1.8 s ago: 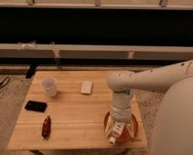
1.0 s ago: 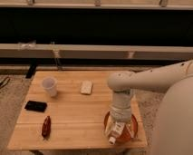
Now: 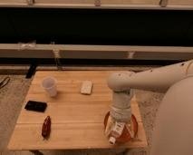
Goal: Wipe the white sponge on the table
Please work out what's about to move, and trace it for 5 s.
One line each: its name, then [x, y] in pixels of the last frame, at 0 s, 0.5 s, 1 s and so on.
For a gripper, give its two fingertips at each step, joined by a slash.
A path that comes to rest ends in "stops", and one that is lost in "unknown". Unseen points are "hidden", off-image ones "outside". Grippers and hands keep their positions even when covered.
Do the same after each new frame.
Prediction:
robot's right gripper: [108, 136]/[132, 135] [108, 136]/[132, 135] [105, 131]/[129, 131] [86, 119]/[109, 116] [66, 101]/[88, 99] [69, 94]/[88, 94] [68, 94]/[86, 93] [69, 89]/[85, 87] [74, 87]/[90, 86] [76, 87]/[92, 86] [76, 87]/[92, 87]

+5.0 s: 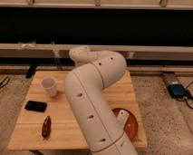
robot's right gripper: [76, 87]/[92, 87] [78, 87]/[94, 87] [80, 87]/[95, 88] [79, 88]/[93, 89] [83, 90]/[88, 90] [84, 90]/[86, 90] [82, 93]/[84, 93] [78, 97]/[81, 97] [80, 100]/[83, 99] [89, 99]/[91, 99] [92, 98]/[94, 98]

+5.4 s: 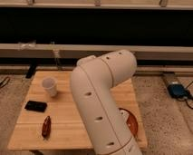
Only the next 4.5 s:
robot's right gripper: [92, 97]/[94, 97] [89, 90]/[91, 90] [87, 89]/[89, 89] [76, 87]/[78, 87] [70, 95]/[73, 95] [73, 100]/[75, 100] [80, 102]/[83, 101] [84, 101]/[93, 99] [83, 94]/[101, 93] [79, 92]/[97, 92]

